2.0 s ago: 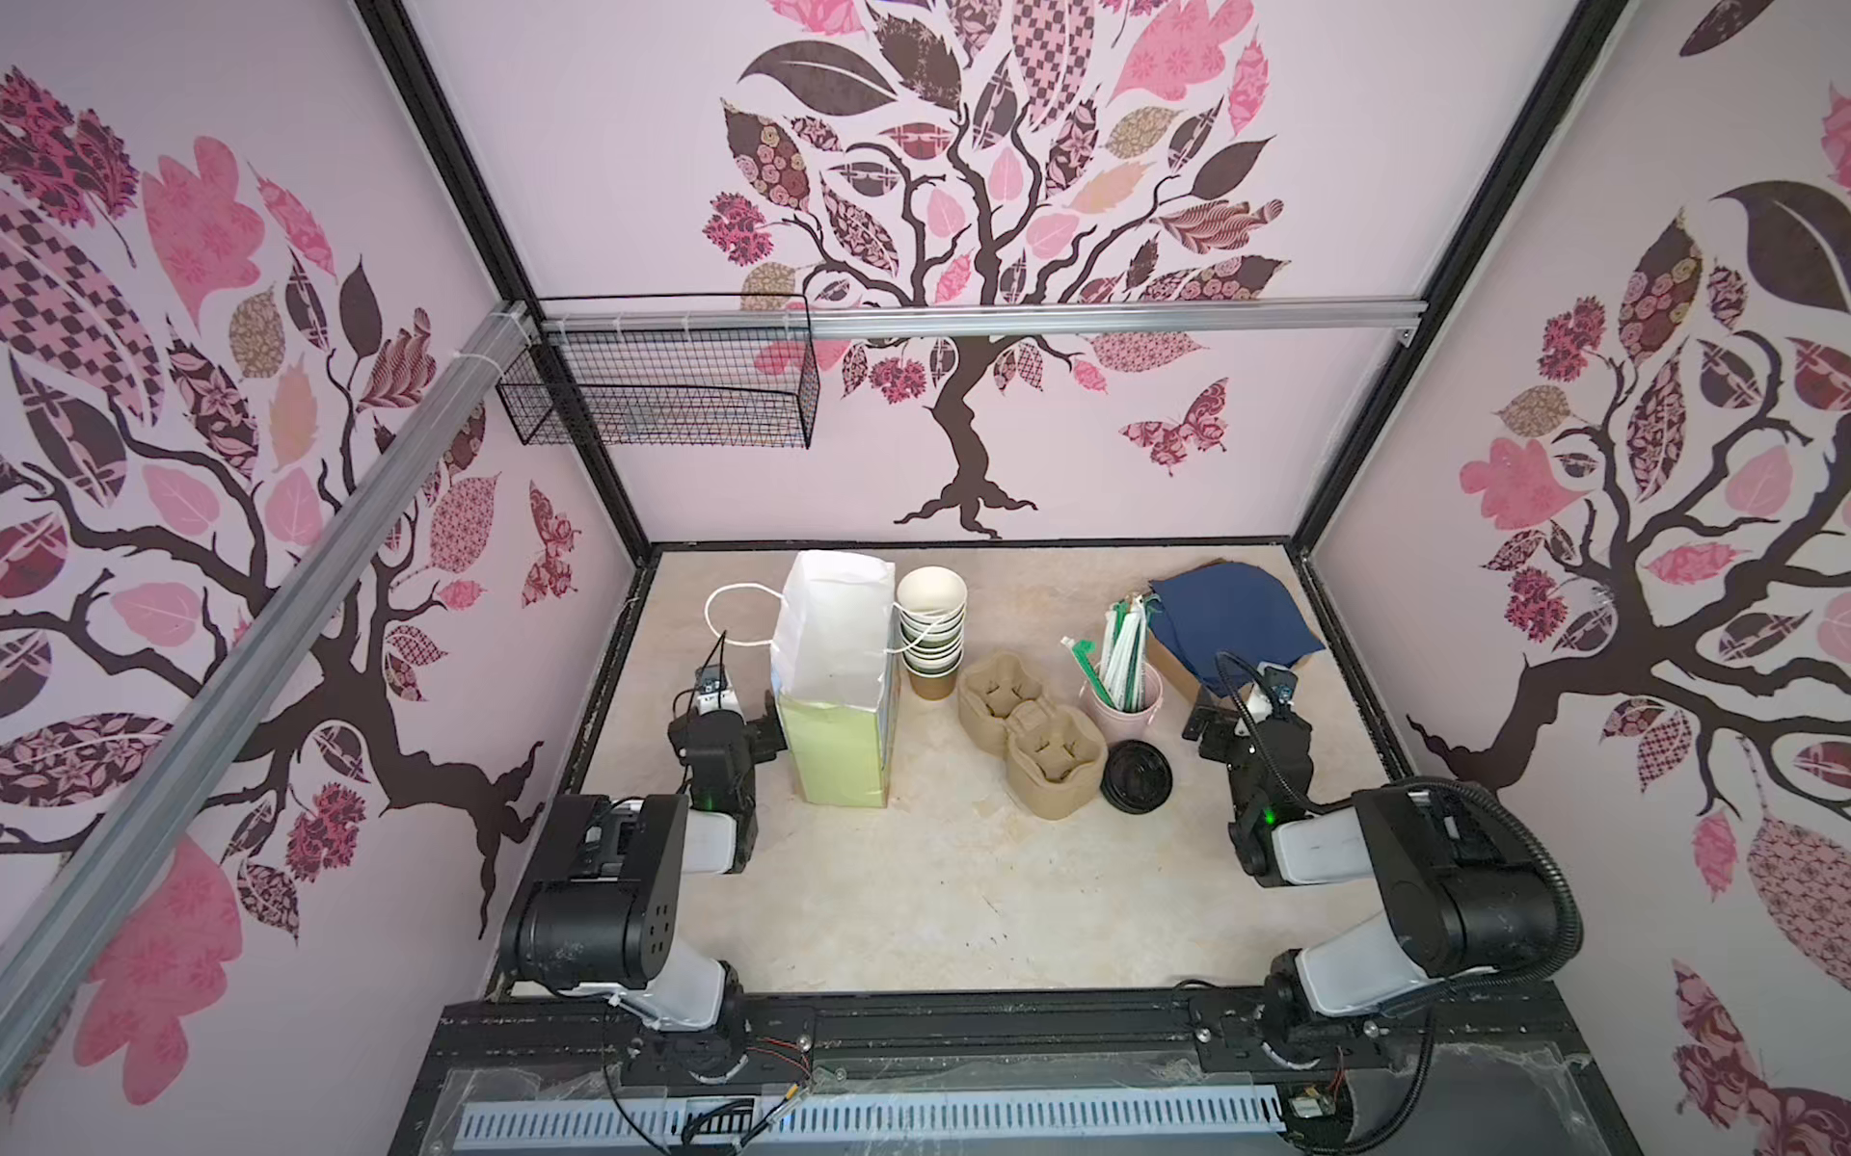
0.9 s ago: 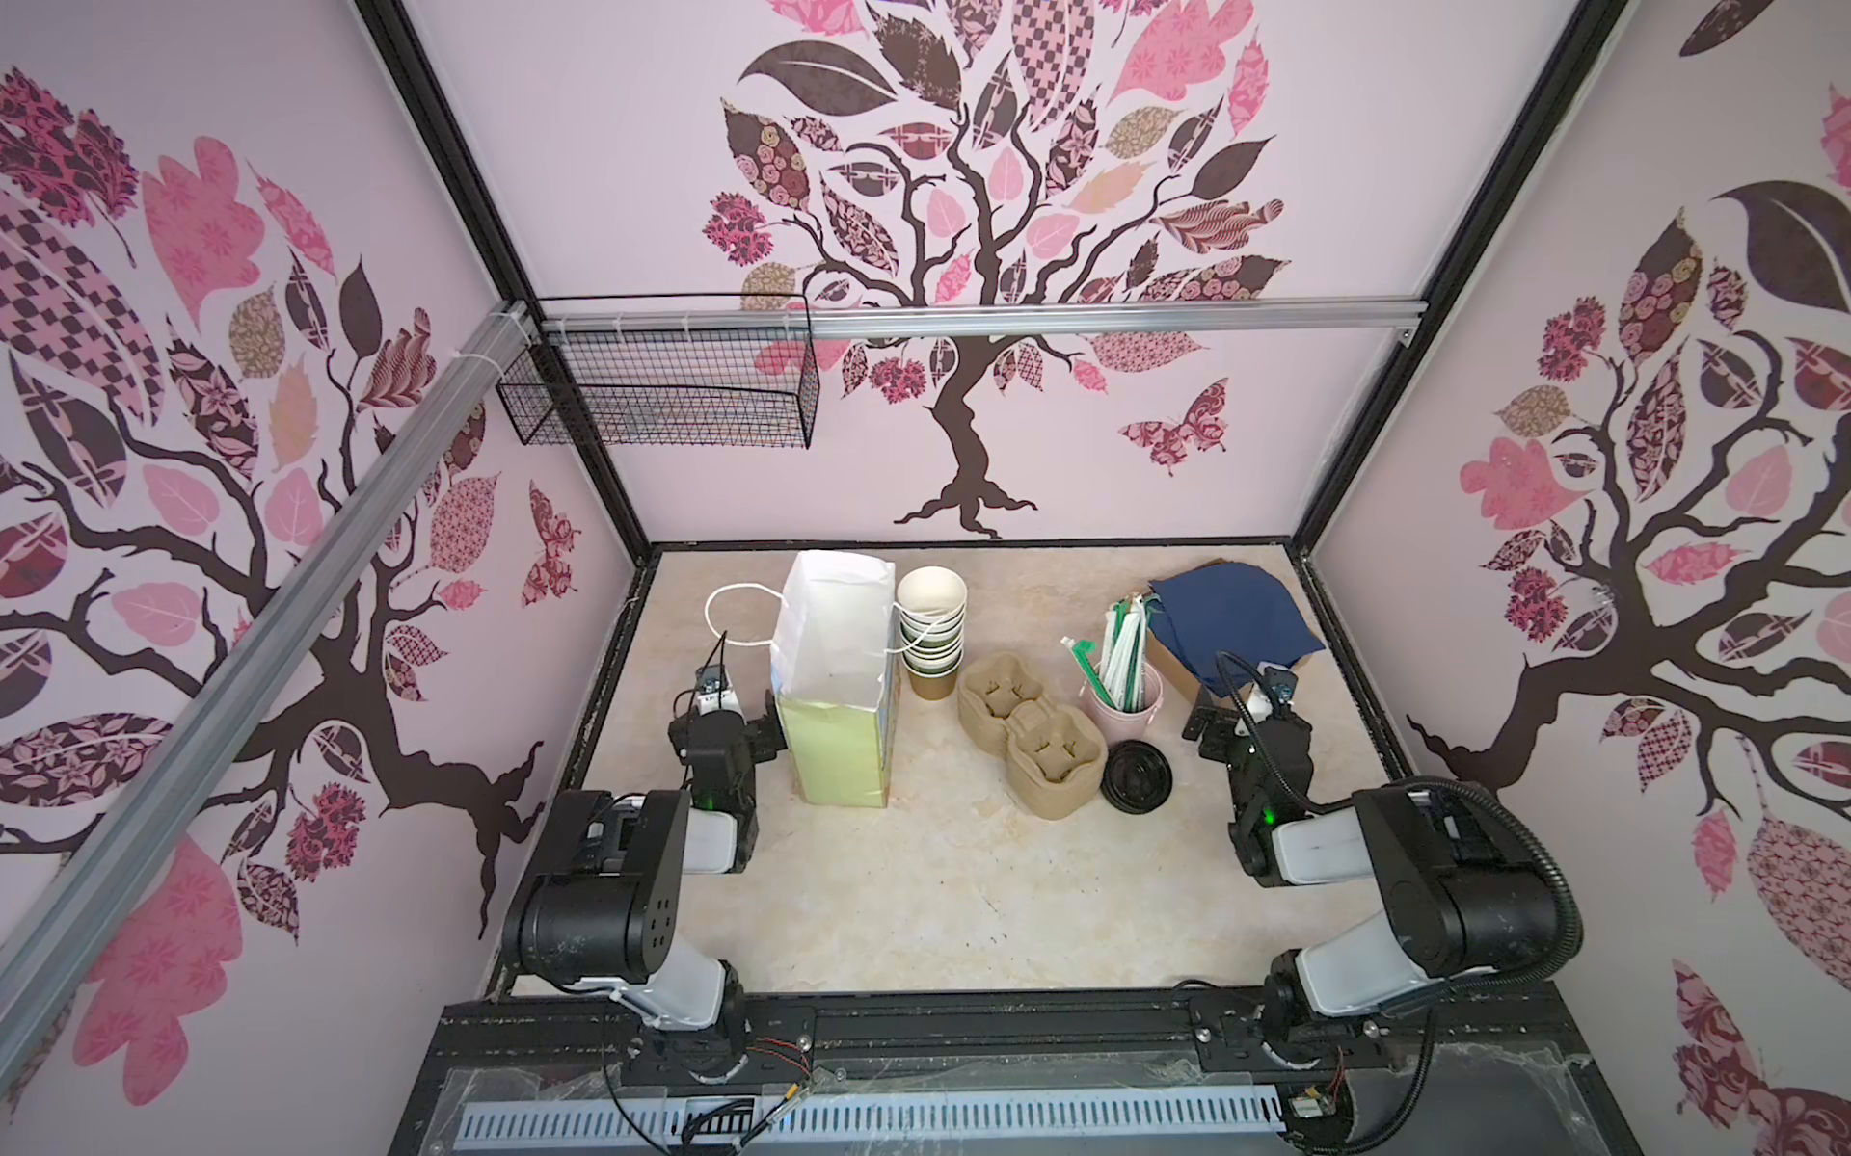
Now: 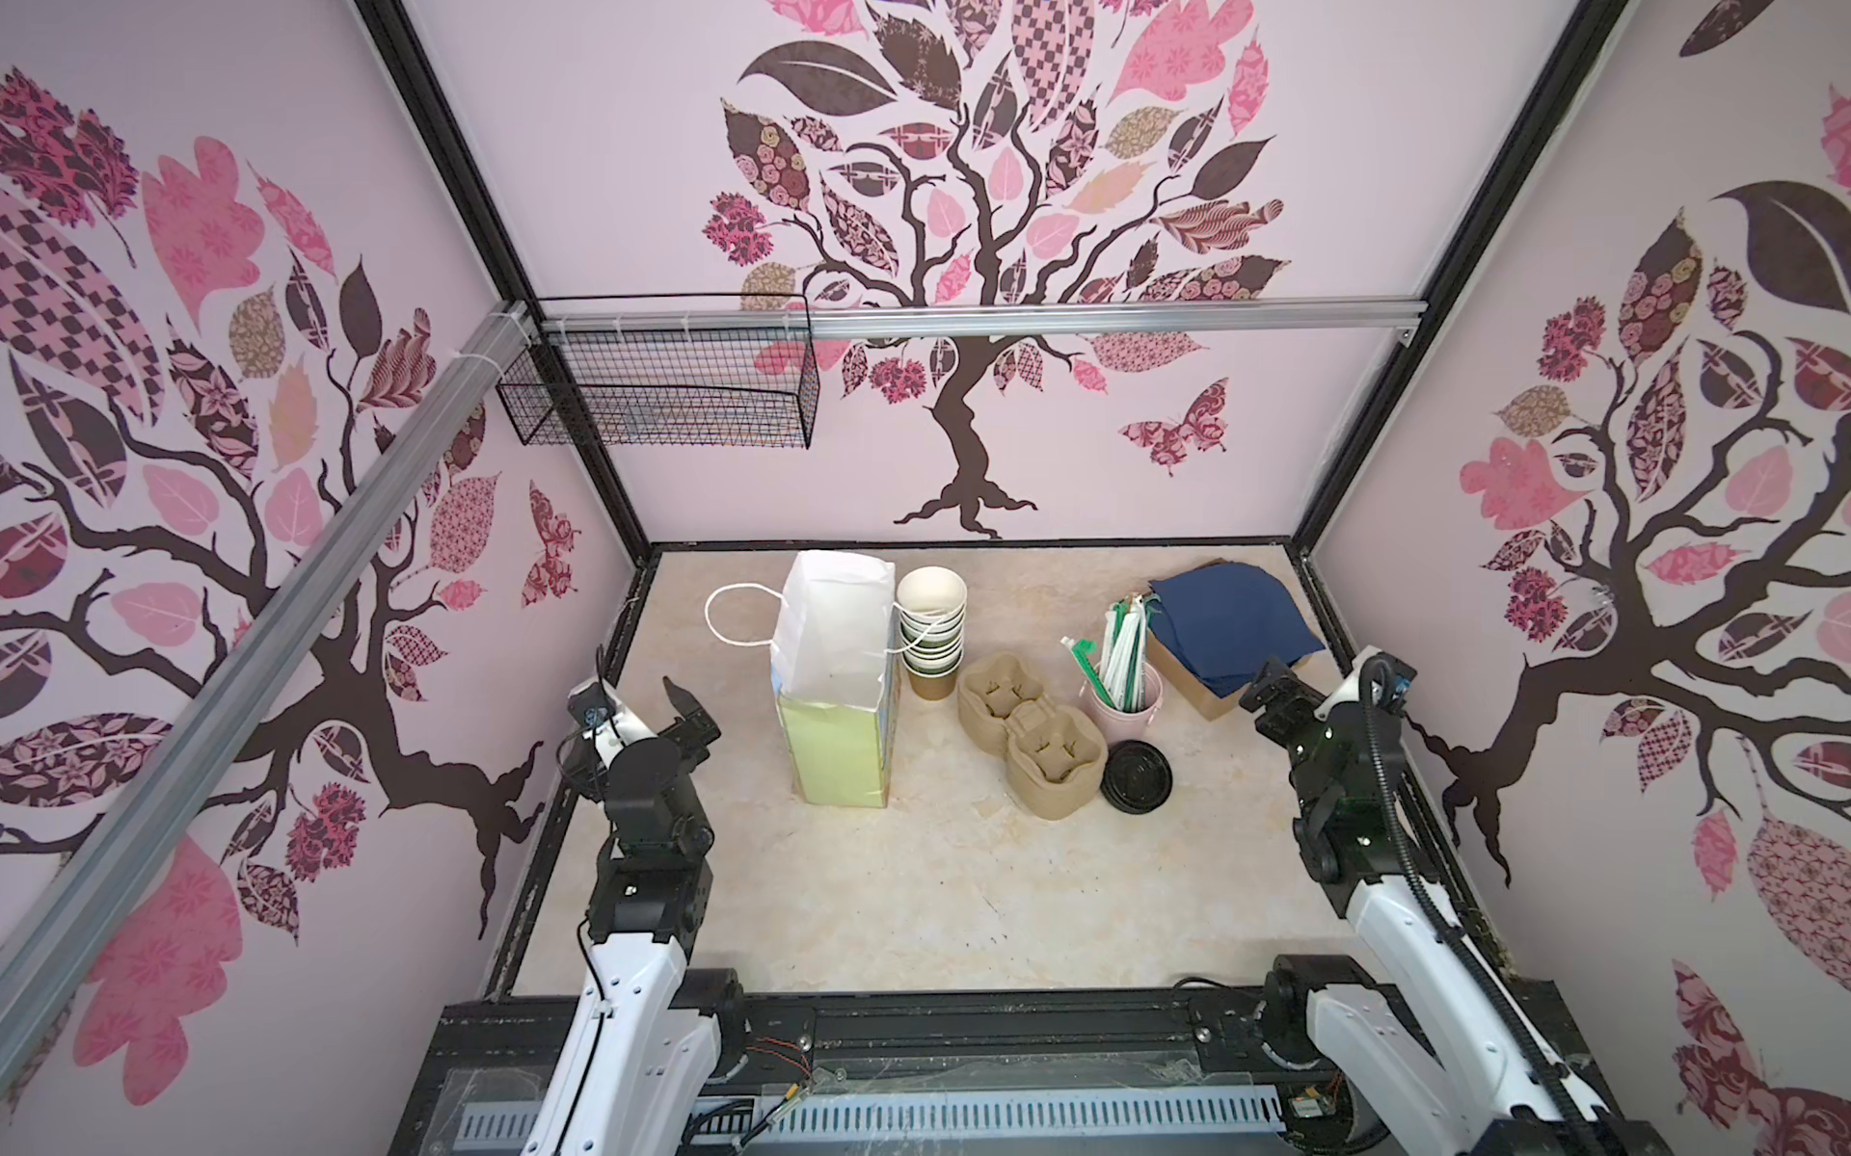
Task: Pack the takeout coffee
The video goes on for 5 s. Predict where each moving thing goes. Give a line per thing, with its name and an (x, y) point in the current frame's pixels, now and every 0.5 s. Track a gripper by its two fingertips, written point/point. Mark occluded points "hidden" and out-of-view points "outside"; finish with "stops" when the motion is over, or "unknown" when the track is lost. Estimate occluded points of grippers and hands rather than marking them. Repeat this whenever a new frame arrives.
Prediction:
green paper cup: (931, 604) (931, 604) (931, 604) (931, 604) (931, 604) (931, 604) (931, 604) (930, 599) (929, 590) (933, 574) (940, 552)
robot's left gripper: (589, 728)/(667, 681) (583, 649)/(668, 603) (650, 652)/(720, 605) stops
robot's right gripper: (1267, 657)/(1327, 695) (1095, 553)/(1145, 577) (966, 581)/(999, 592) (956, 590)/(975, 596) (952, 573)/(967, 578) (952, 580)/(968, 585) (955, 584)/(966, 588) (960, 585)/(963, 586) (962, 571)/(964, 572) stops

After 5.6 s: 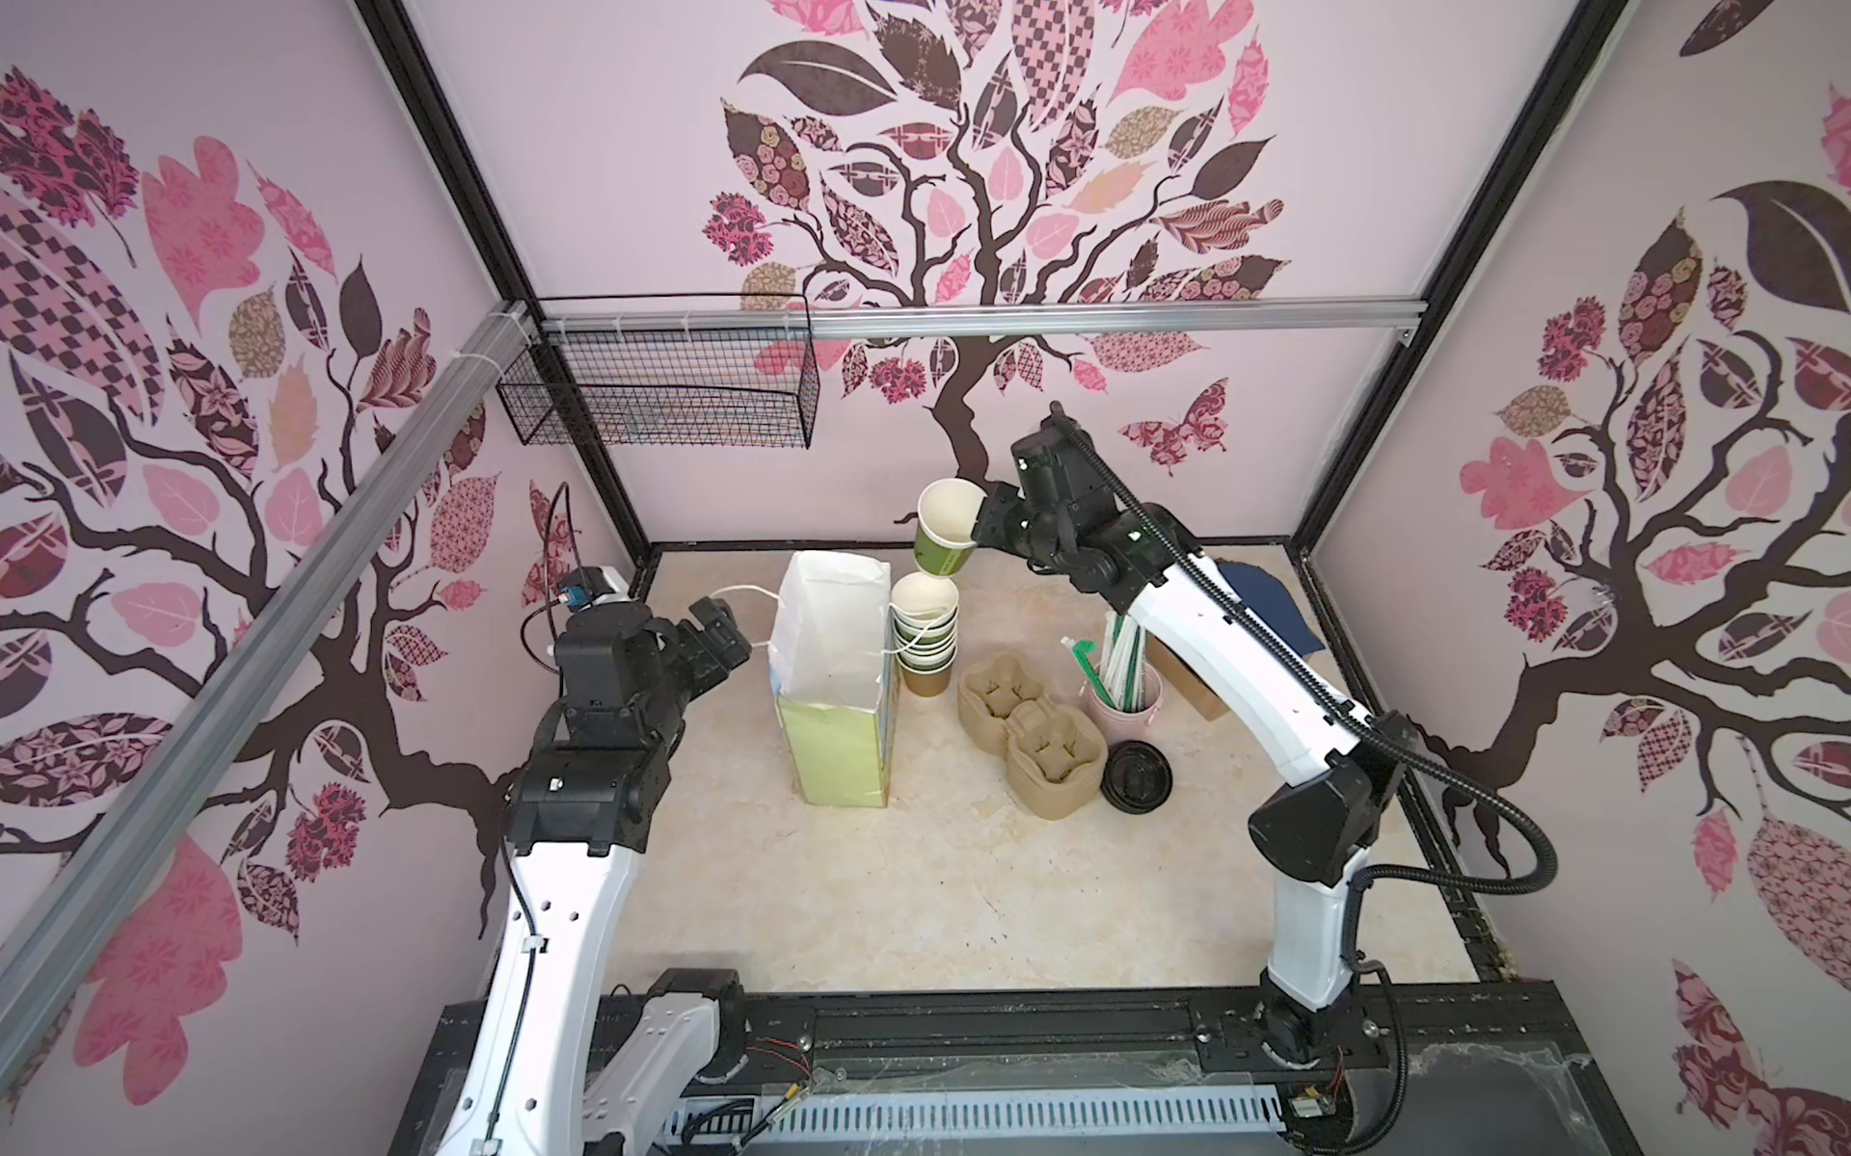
green paper cup: (949, 526) (1012, 584) (1016, 772) (1002, 898) (997, 888) (992, 879) stops
robot's left gripper: (649, 651)/(721, 605) (703, 596)/(791, 572) (839, 664)/(931, 667) (802, 859)/(877, 848) (846, 877)/(909, 859) (854, 878)/(910, 854) (856, 883)/(915, 860) (898, 860)/(955, 852) (967, 868)/(1026, 895) (943, 815)/(1006, 838) (941, 808)/(1003, 830)
robot's right gripper: (987, 510)/(989, 511) (1075, 545)/(1079, 545) (1057, 739)/(1060, 737) (1028, 870)/(1031, 868) (1028, 844)/(1031, 843) (1022, 846)/(1025, 846) (1007, 849)/(1031, 841) (1058, 792)/(1093, 790) (1192, 768)/(1226, 786) (1163, 796)/(1192, 814) (1158, 792)/(1184, 806)

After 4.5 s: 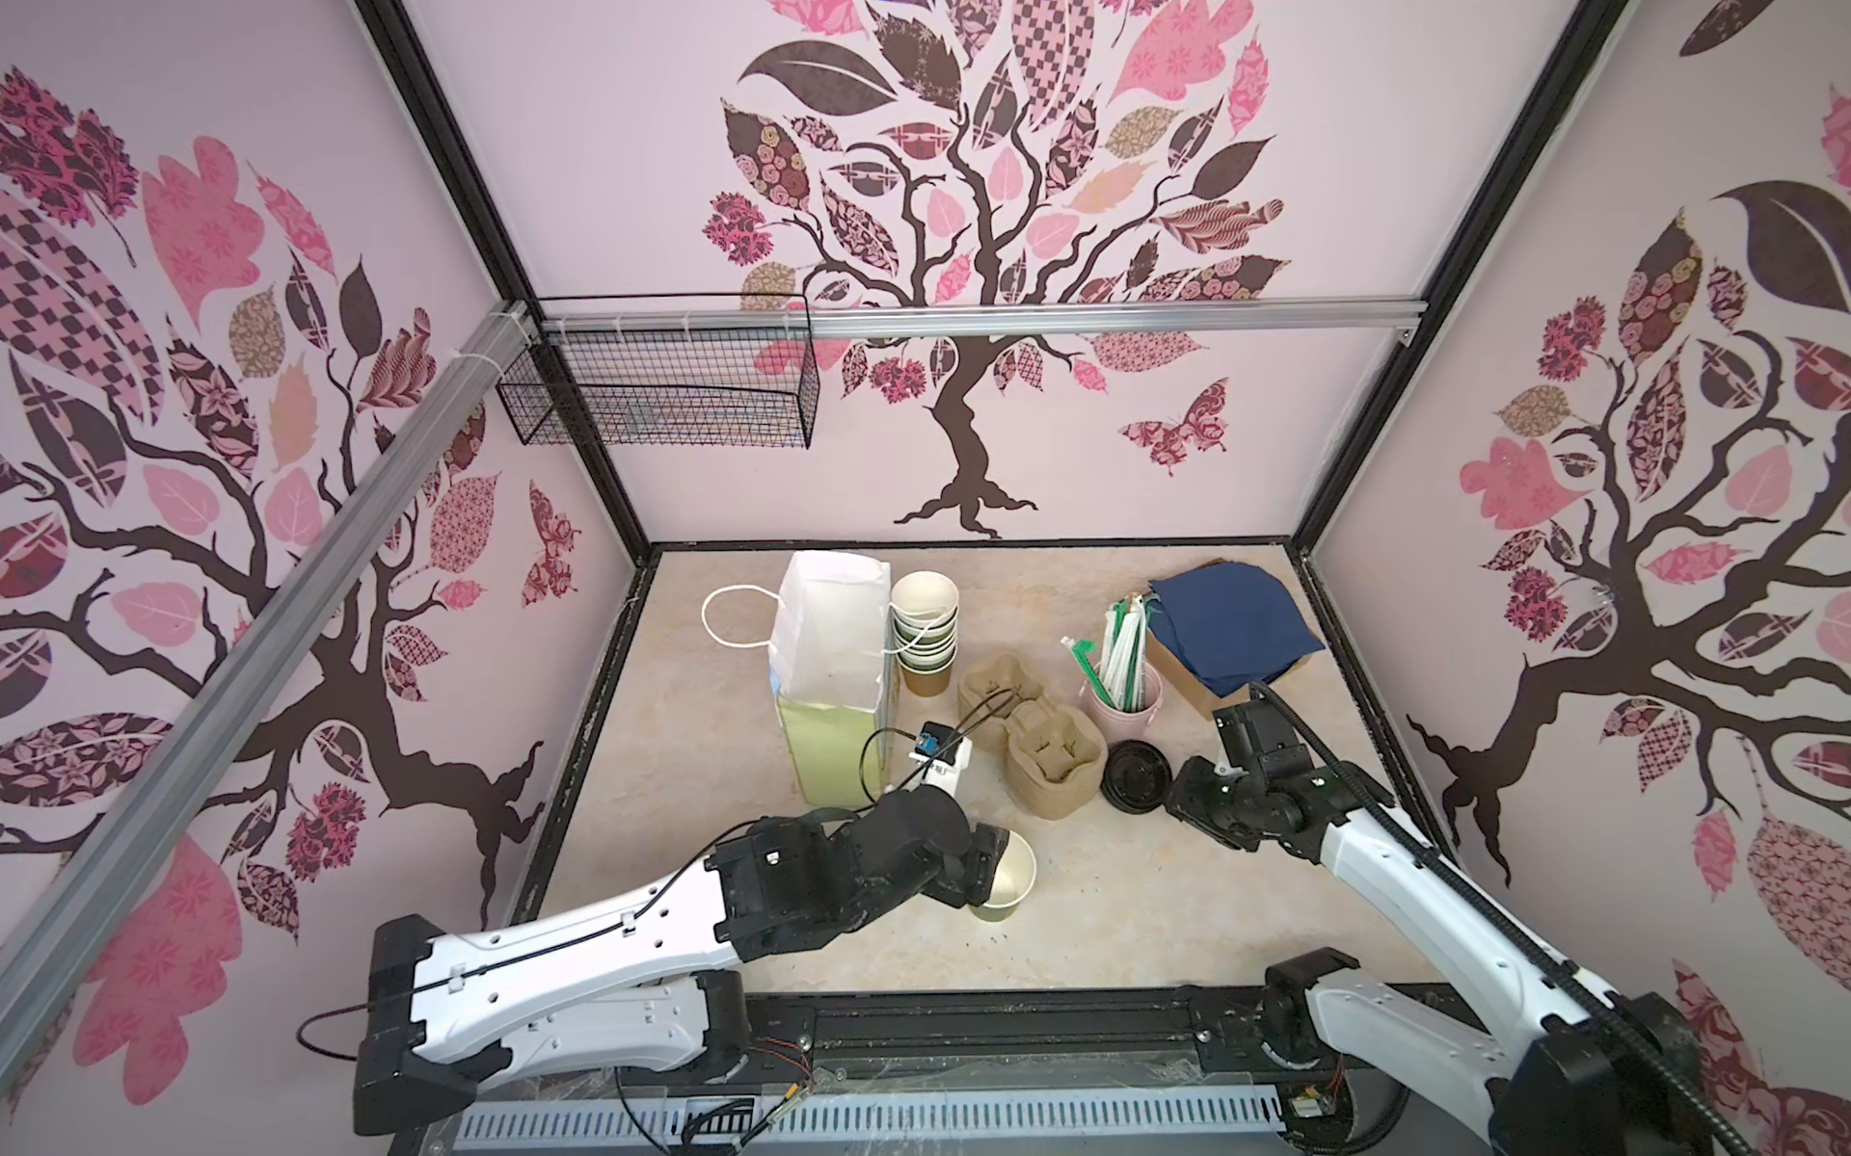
black plastic lid: (1137, 775) (1137, 775) (1137, 775) (1134, 775) (1135, 775) (1148, 768) (1174, 737) (1152, 741) (1127, 845) (1114, 981) (1115, 1030)
robot's left gripper: (943, 815)/(1006, 838) (941, 808)/(1003, 830) (941, 811)/(1002, 833) (938, 811)/(998, 833) (937, 805)/(998, 826) (934, 799)/(995, 817) (984, 767)/(1056, 778) (1042, 754)/(1119, 750) (1091, 740)/(1138, 726) (1095, 726)/(1119, 718) (1024, 726)/(1059, 723)
robot's right gripper: (1163, 796)/(1192, 814) (1158, 792)/(1184, 806) (1158, 791)/(1175, 800) (1158, 792)/(1168, 797) (1160, 788)/(1168, 792) (1173, 782)/(1181, 786) (1198, 749)/(1202, 751) (1162, 749)/(1166, 750) (1151, 752)/(1156, 753) (1151, 770)/(1165, 773) (1148, 881)/(1185, 887)

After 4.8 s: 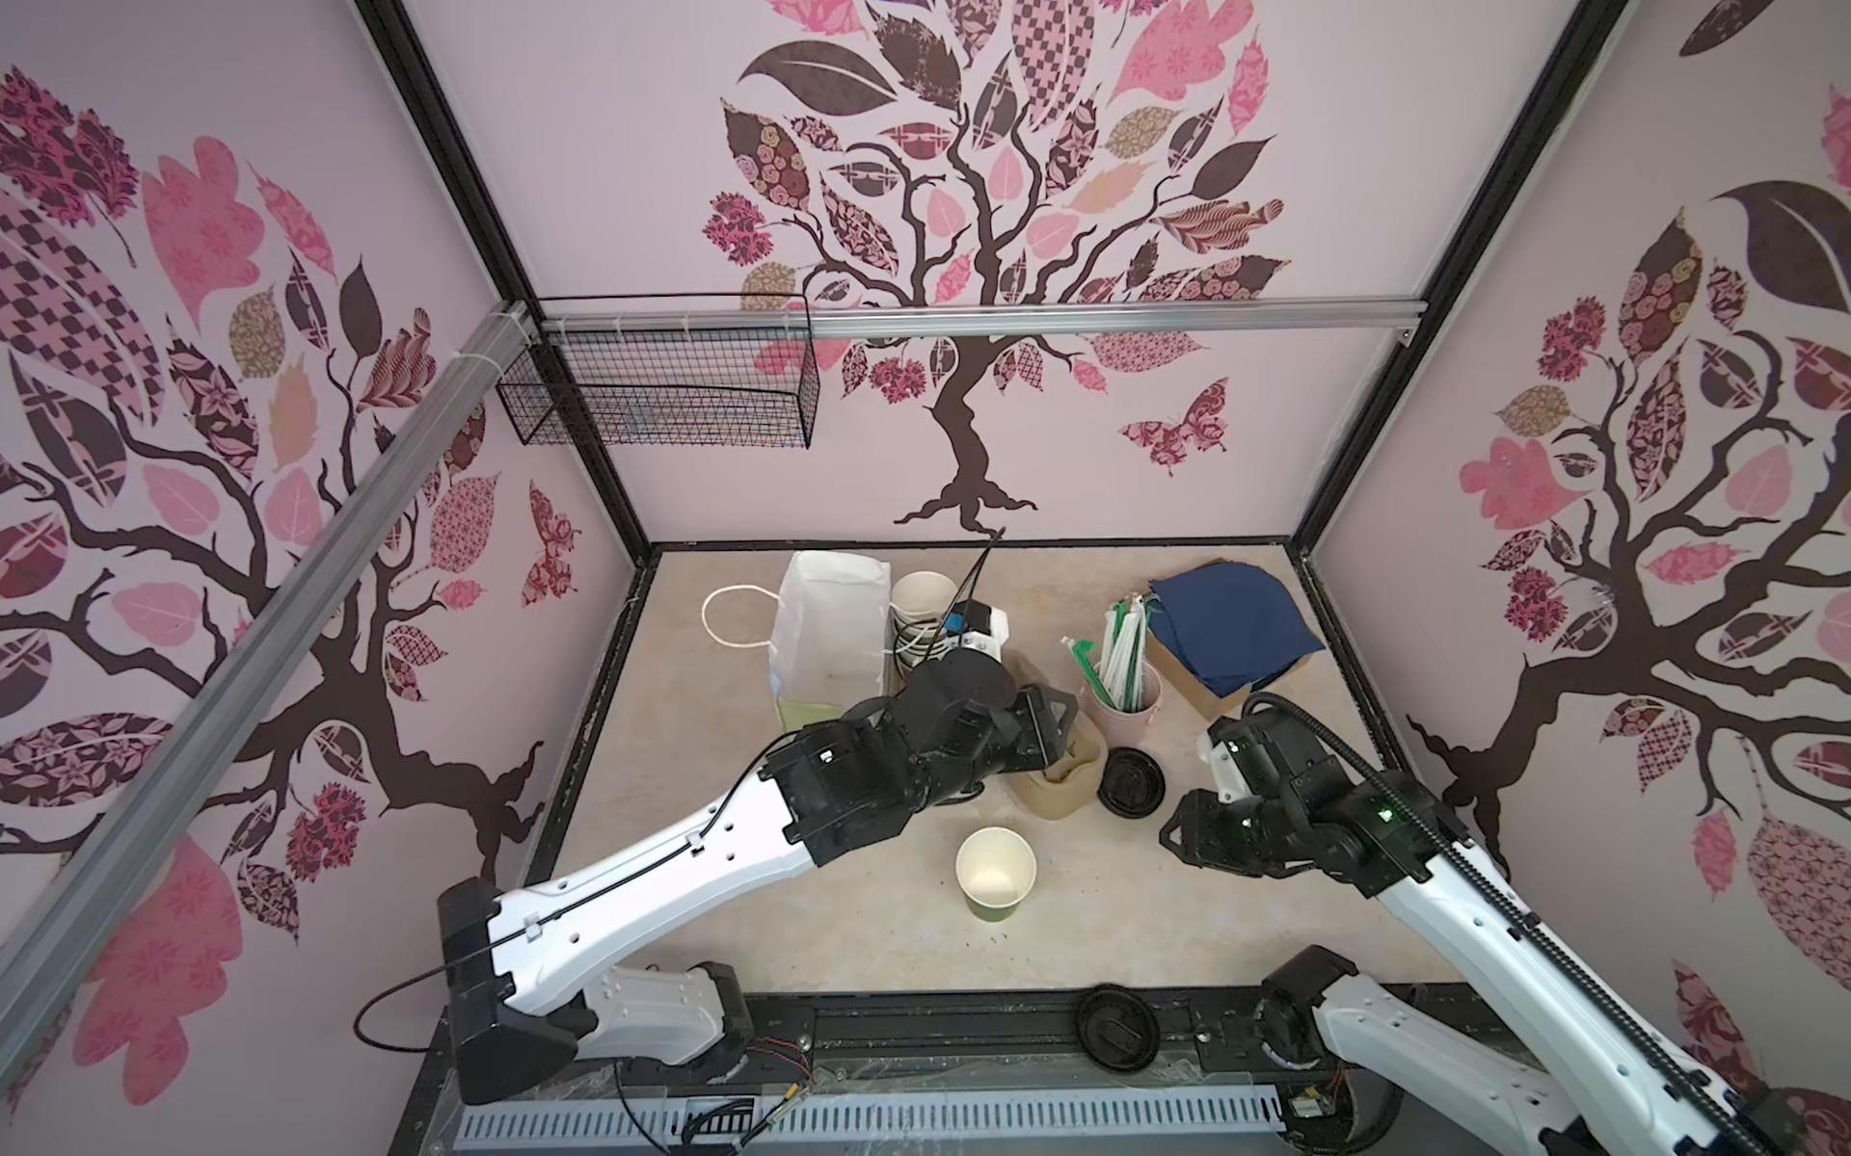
black plastic lid: (1116, 1029) (1114, 1032) (1113, 1030) (1111, 1024) (1112, 980) (1071, 889) (1015, 847) (990, 838) (980, 834) (972, 830) (959, 831)
robot's left gripper: (1040, 707)/(1074, 701) (976, 726)/(1012, 722) (940, 738)/(975, 733) (939, 738)/(974, 732) (936, 735)/(971, 729) (956, 788)/(1009, 777) (956, 834)/(1001, 814) (960, 829)/(987, 816) (956, 829)/(976, 820) (952, 829)/(965, 822) (937, 834)/(948, 826)
robot's right gripper: (1160, 837)/(1188, 844) (1115, 997)/(1159, 977) (1127, 1008)/(1166, 993) (1132, 1017)/(1151, 1011) (1148, 994)/(1156, 992) (1094, 866)/(1101, 865) (1042, 838)/(1048, 837) (1010, 832)/(1017, 832) (999, 828)/(1007, 828) (989, 825)/(1010, 822) (1015, 846)/(1045, 808)

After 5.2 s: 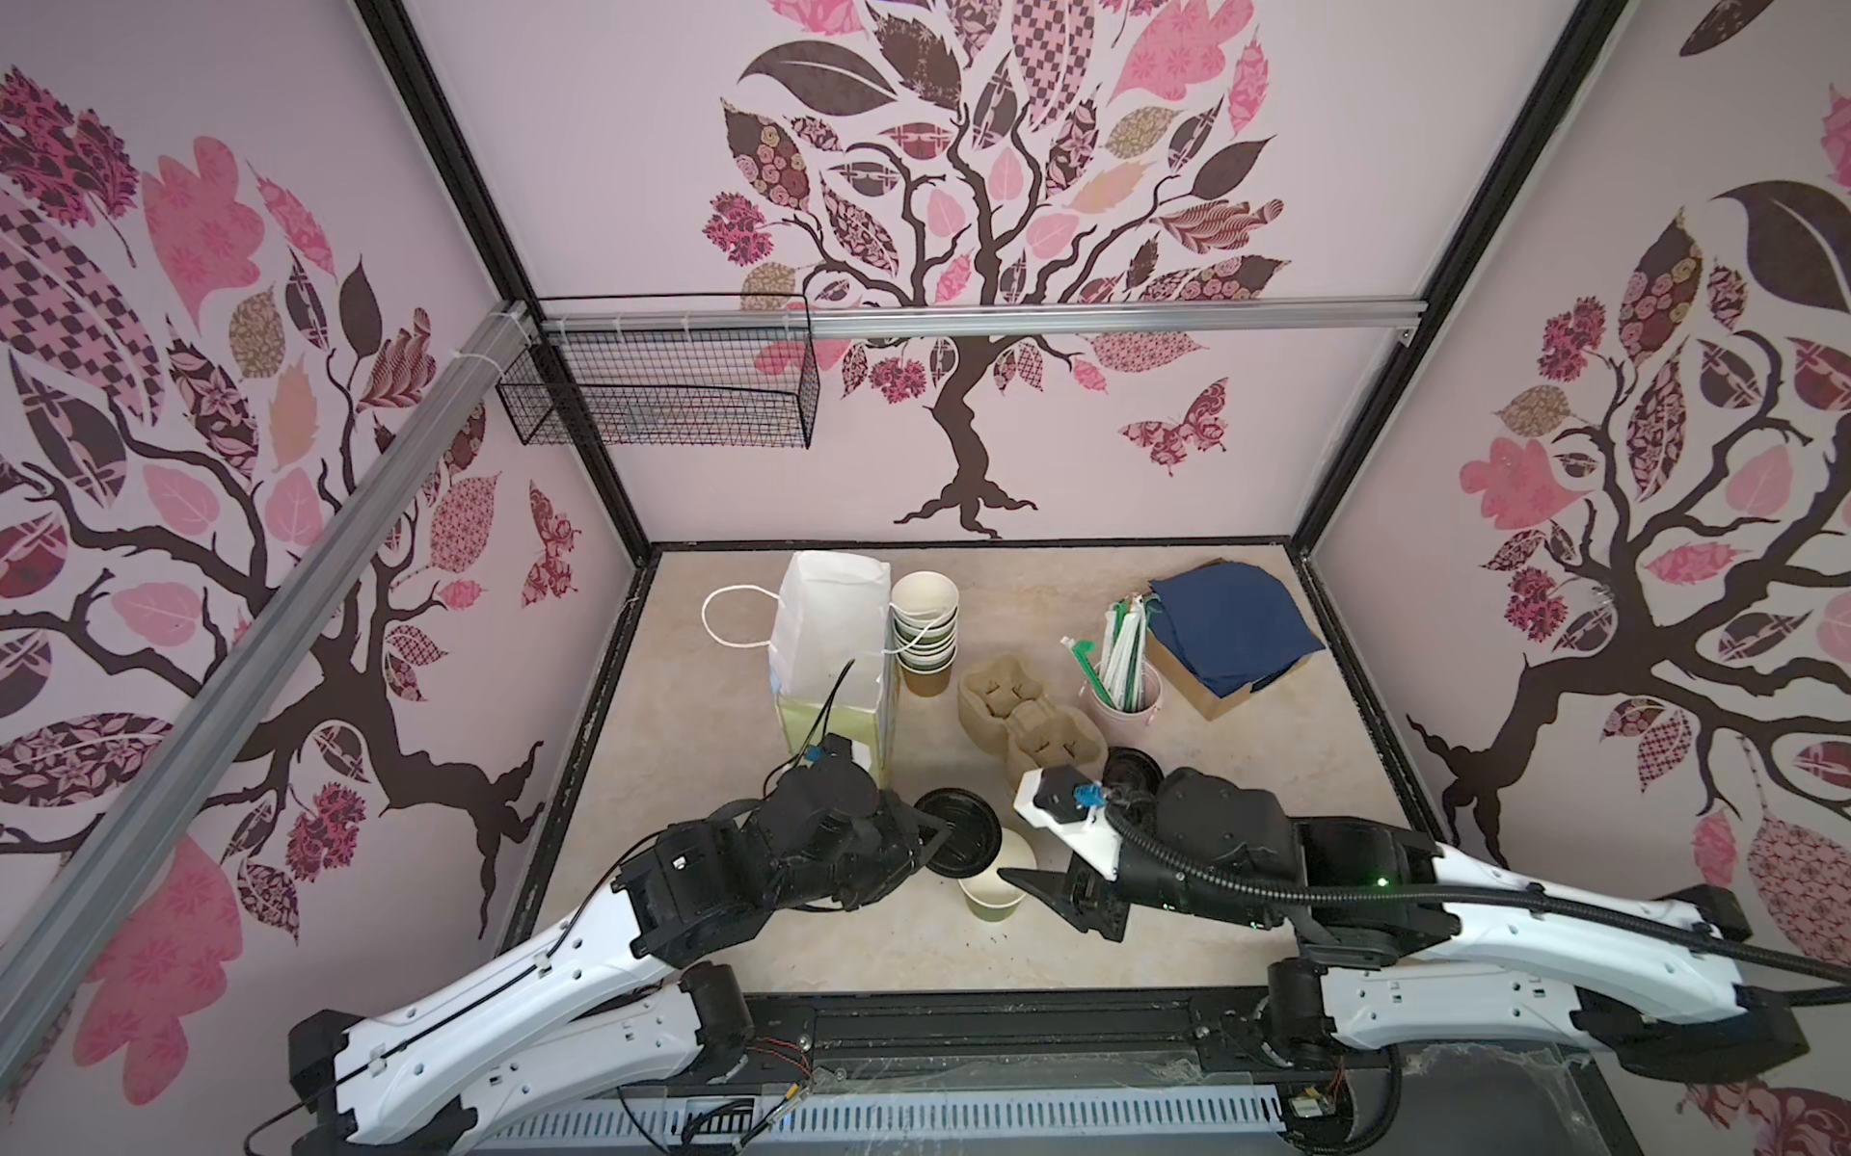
black plastic lid: (954, 832) (955, 826) (952, 821) (952, 821) (954, 824) (985, 818) (1017, 806) (1031, 811) (1030, 830) stops
robot's left gripper: (936, 840)/(947, 831) (942, 836)/(950, 825) (939, 839)/(946, 827) (939, 839)/(946, 826) (940, 839)/(950, 818) (884, 793)/(915, 748) (822, 715)/(880, 728) (948, 776)/(974, 855) (1000, 781)/(1014, 888) (1018, 796)/(1025, 887) (1023, 807)/(1026, 888)
robot's right gripper: (999, 875)/(1017, 817) (968, 907)/(970, 839) (952, 855)/(957, 814) (954, 845)/(959, 812) (955, 847)/(957, 824) (981, 859)/(989, 834) (1007, 779)/(1016, 774) (1024, 819)/(1027, 819) (1024, 838)/(1025, 838) stops

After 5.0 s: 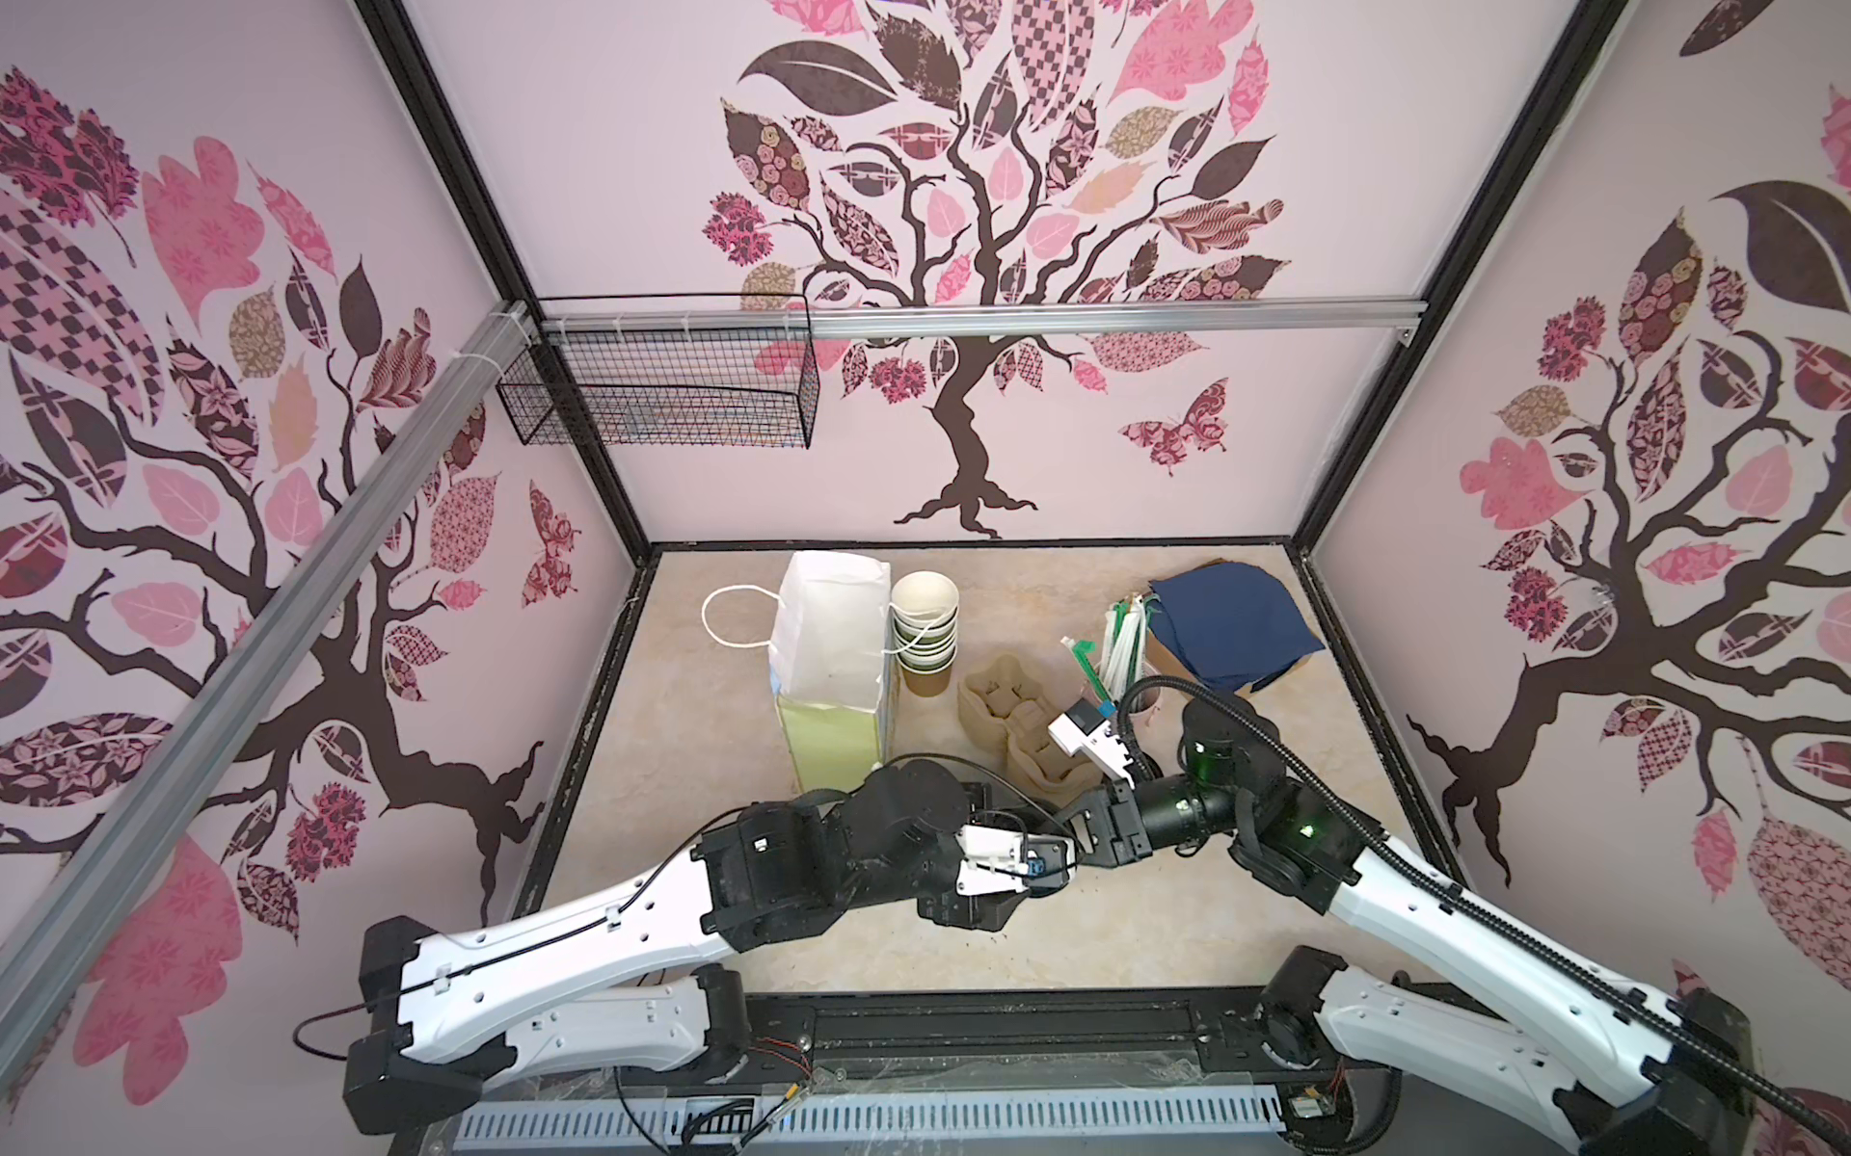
black plastic lid: (1027, 841) (1028, 841) (1029, 841) (1022, 841) (1006, 847) hidden (995, 864) stops
robot's left gripper: (1023, 807)/(1026, 888) (1027, 806)/(1030, 888) (1025, 809)/(1028, 882) (1021, 811)/(1025, 882) (1001, 817)/(1010, 887) (974, 833)/(996, 894) stops
robot's right gripper: (1025, 850)/(1025, 851) (1022, 850)/(1023, 851) (1022, 848)/(1023, 850) (1020, 841)/(1029, 842) (1060, 801)/(1090, 792) (1195, 769)/(1253, 790) (1206, 775)/(1267, 799) stops

